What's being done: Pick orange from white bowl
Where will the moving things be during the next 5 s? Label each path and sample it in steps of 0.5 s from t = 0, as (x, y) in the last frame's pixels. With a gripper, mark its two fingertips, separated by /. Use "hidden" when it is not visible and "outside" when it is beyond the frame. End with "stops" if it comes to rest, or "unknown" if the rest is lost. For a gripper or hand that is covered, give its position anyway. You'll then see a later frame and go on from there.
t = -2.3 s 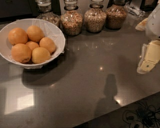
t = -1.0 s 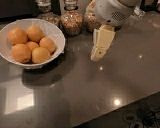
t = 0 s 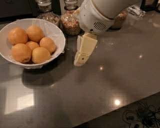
robot gripper: (78, 65)/(73, 16) (58, 68)/(54, 21) (39, 72)/(34, 27) (37, 71)/(33, 26) (32, 68)/(30, 25) (26, 62)/(26, 27) (23, 58)/(22, 29) (20, 57)/(18, 33) (18, 61)/(16, 36) (19, 61)/(17, 39) (19, 60)/(17, 38)

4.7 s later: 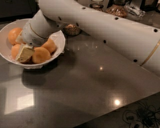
large orange: (22, 54) (22, 53) (22, 53) (22, 53) (21, 53) (21, 53) (21, 53) (21, 53) (20, 53) (18, 52) (16, 50)
robot gripper: (19, 61)/(17, 40) (19, 59)/(17, 37) (19, 57)/(17, 38) (18, 57)/(15, 38) (18, 58)/(15, 40) (18, 60)/(15, 42) (18, 62)/(16, 44) (17, 62)/(15, 44) (17, 62)/(15, 44) (16, 61)/(12, 43) (16, 60)/(10, 41)

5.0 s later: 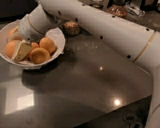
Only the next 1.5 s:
large orange: (16, 50) (19, 44) (35, 39) (49, 35)
robot gripper: (16, 60)/(10, 41) (20, 56)/(12, 35) (35, 49)/(29, 28) (48, 44)/(44, 25)

